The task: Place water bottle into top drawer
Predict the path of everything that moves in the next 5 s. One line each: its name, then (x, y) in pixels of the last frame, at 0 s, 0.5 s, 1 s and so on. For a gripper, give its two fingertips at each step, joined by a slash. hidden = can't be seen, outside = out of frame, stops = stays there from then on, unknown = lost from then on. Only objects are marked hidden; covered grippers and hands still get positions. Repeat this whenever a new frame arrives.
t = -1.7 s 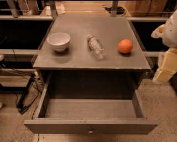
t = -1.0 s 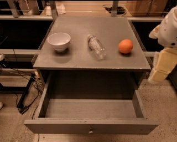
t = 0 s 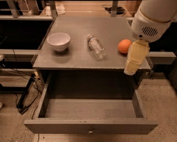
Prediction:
robot gripper: (129, 73)/(135, 57) (117, 63)/(126, 49) (110, 58)/(120, 45) (105, 54)/(116, 42) (99, 48)/(111, 37) (95, 45)/(108, 35) (93, 45)/(106, 35) (92, 45)/(105, 36) (89, 49)/(103, 39) (86, 52)/(101, 42) (85, 51)/(100, 41)

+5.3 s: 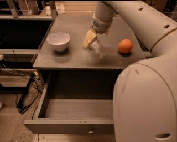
clear plastic water bottle: (97, 47) (97, 47) (97, 47) (96, 47) (96, 48) (95, 47) (95, 47) (96, 45) (99, 44) (102, 43) (105, 40)
robot gripper: (84, 49)/(99, 39) (83, 50)/(98, 41) (84, 50)/(98, 41) (85, 50)/(99, 41) (86, 51)/(98, 44) (88, 51)/(98, 46) (89, 50)/(97, 45) (90, 50)/(98, 44) (94, 49)/(101, 43) (97, 48)/(104, 42) (100, 46)/(107, 39)

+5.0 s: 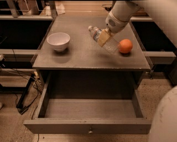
clear plastic water bottle: (105, 40) (109, 50) (109, 49) (114, 58) (118, 69) (118, 71) (116, 79) (113, 86) (112, 88) (109, 91) (106, 94)
robot gripper: (100, 46)/(107, 39) (103, 56)/(111, 49) (103, 54)/(111, 47) (107, 63)/(116, 56) (111, 74)/(120, 67) (111, 77)/(120, 69) (109, 86)/(118, 77) (107, 93)/(115, 84) (106, 95)/(114, 86) (103, 98)/(111, 90) (101, 100)/(108, 92)

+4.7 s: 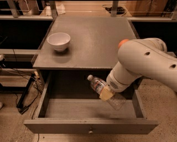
clear plastic water bottle: (107, 93) (106, 94) (104, 93) (103, 95) (102, 96) (101, 98) (100, 99) (100, 101) (101, 102) stops
robot gripper: (102, 100)/(110, 91) (100, 101)/(108, 92) (100, 100)/(107, 92) (98, 101)/(105, 93) (97, 102)/(104, 95) (96, 103)/(103, 96) (96, 104)/(103, 97) (95, 106)/(103, 99) (96, 106)/(103, 100) stops

